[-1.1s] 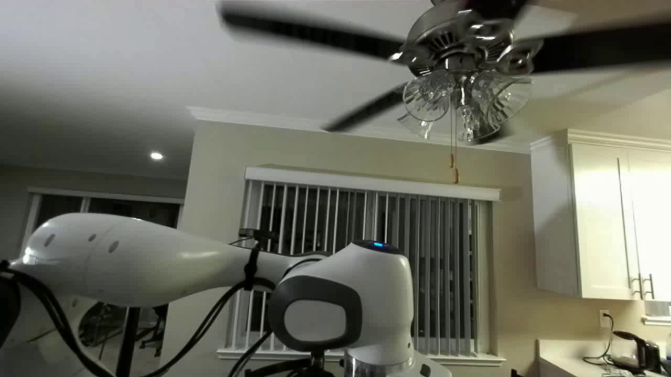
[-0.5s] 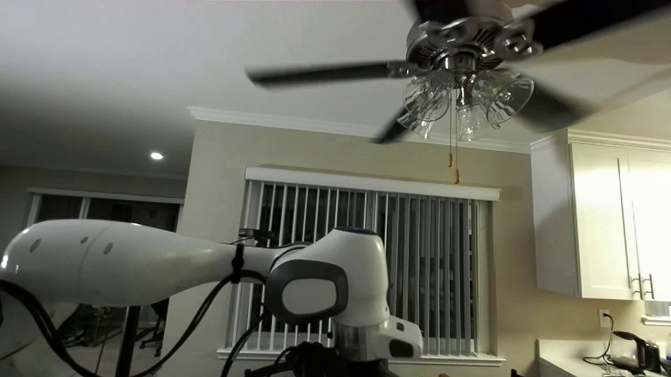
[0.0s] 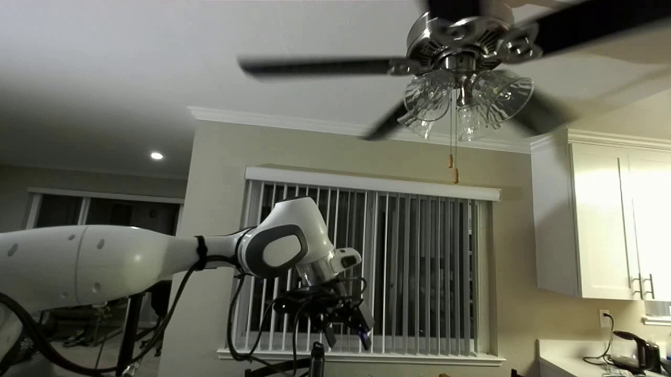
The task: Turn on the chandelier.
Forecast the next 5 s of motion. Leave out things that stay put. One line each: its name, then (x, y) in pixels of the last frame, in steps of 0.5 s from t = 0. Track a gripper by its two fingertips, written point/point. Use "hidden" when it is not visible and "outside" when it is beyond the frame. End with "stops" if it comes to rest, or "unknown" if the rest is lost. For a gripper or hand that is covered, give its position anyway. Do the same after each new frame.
gripper: (367, 349)/(335, 346) (391, 265)/(365, 274) (393, 258)/(367, 265) (411, 226)/(387, 236) (455, 199)/(433, 208) (445, 185)/(425, 194) (442, 172)/(424, 184) (464, 166)/(447, 179) (467, 171)/(458, 178) (459, 173)/(456, 176) (470, 175)/(466, 178)

